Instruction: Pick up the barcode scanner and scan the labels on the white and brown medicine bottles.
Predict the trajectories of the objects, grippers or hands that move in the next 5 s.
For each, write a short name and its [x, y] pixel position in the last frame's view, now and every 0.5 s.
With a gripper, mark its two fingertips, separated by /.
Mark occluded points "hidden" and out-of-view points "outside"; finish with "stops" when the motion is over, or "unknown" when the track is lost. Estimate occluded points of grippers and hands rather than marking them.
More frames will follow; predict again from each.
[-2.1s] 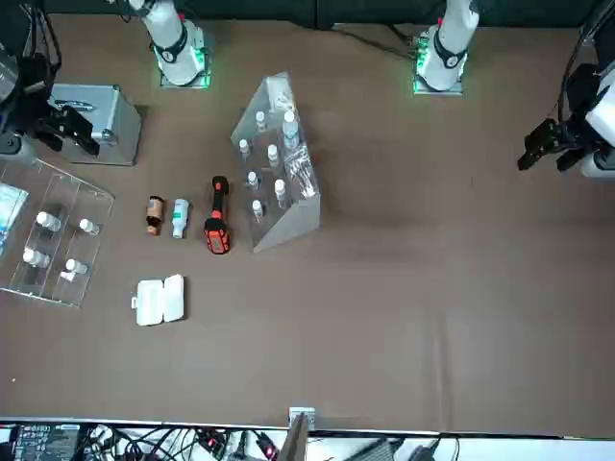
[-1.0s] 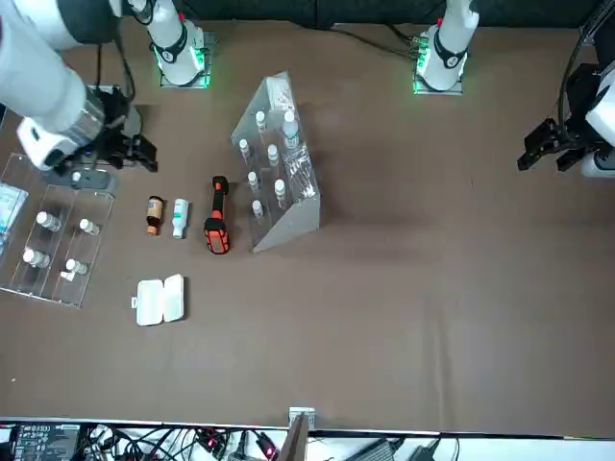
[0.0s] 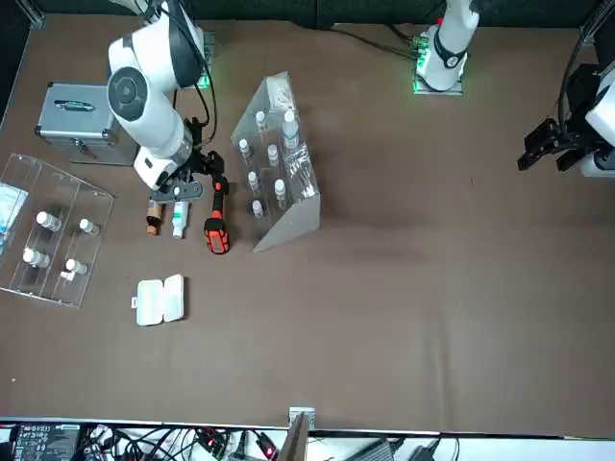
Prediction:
left gripper: [222, 173]/[196, 172] [224, 181]/[199, 180] [226, 186]/[203, 185] [228, 199]/[207, 198] [233, 210]/[211, 209] [235, 213]/[213, 212] [235, 213]/[213, 212] [234, 213]/[213, 212] [229, 212]/[213, 211] [223, 208]/[211, 207] [216, 206]/[204, 204]

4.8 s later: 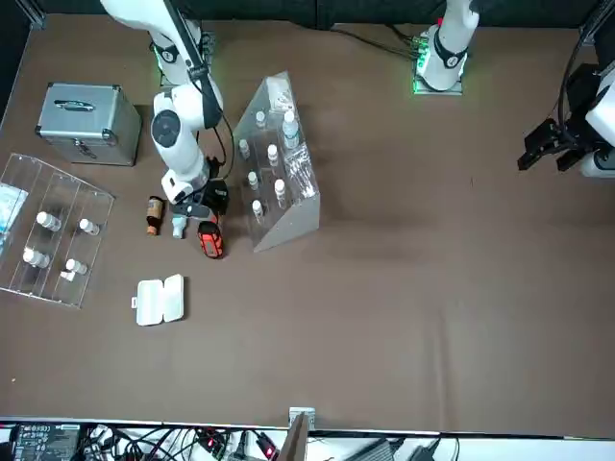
red and black barcode scanner: [212, 222] [202, 213] [190, 206] [172, 192] [149, 178] [156, 173] [158, 177] [160, 182] [162, 180] stops
left gripper: [221, 210]/[209, 208] [211, 201]/[198, 199] [200, 194]/[186, 192] [181, 179]/[166, 177] [157, 164]/[142, 163] [162, 159]/[147, 159] [164, 164]/[149, 164] [166, 168]/[151, 168] [168, 167]/[153, 167] stops

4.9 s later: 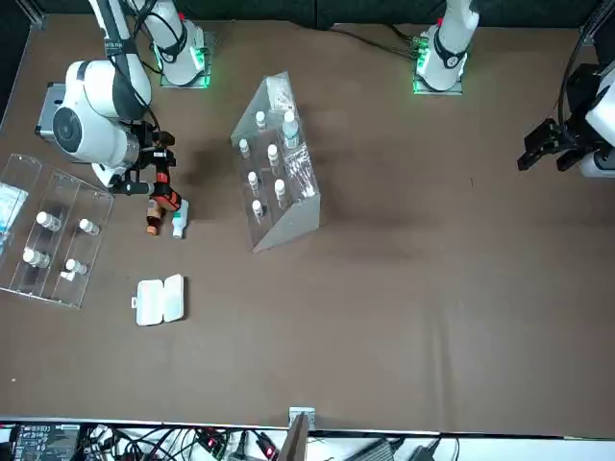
red and black barcode scanner: [164, 178] [162, 179] [157, 182] [148, 181] [140, 179] [135, 178] [135, 180] [134, 180] [134, 180] [135, 182] [140, 189]
left gripper: [170, 164]/[156, 164] [168, 165]/[154, 165] [163, 168]/[149, 168] [155, 166]/[141, 166] [148, 164]/[132, 164] [142, 164]/[127, 164] [142, 166]/[127, 166] [141, 166]/[126, 166] [140, 166]/[126, 166] [141, 168]/[126, 168] [146, 174]/[131, 174]

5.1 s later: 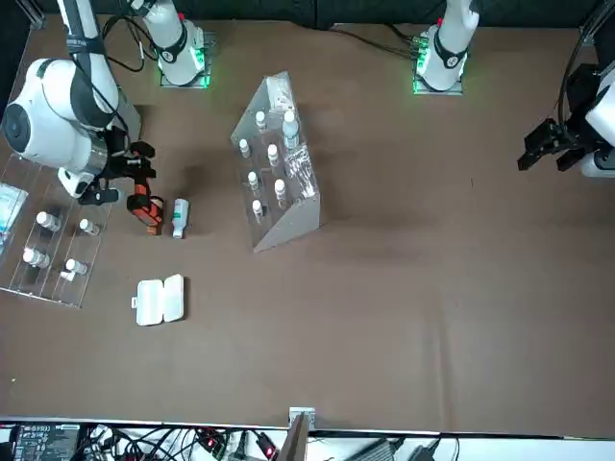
red and black barcode scanner: [143, 191] [172, 202] [202, 213] [219, 218] [220, 220] [217, 220] [213, 219] stops
left gripper: [149, 176]/[134, 176] [178, 186]/[163, 186] [207, 199]/[194, 199] [225, 203]/[213, 203] [226, 205]/[215, 205] [223, 206]/[211, 206] [220, 206]/[208, 206] [218, 206]/[206, 206] [220, 208]/[205, 207] [224, 213]/[203, 210] [222, 219]/[199, 214]

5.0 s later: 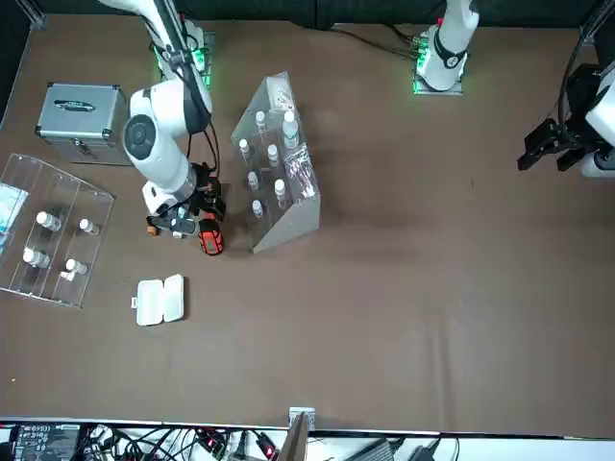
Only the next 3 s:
left gripper: [222, 219]/[199, 214] [199, 223]/[172, 217] [185, 217]/[156, 215] [169, 213]/[137, 211] [152, 209]/[117, 207] [139, 201]/[102, 201] [128, 192]/[88, 193]

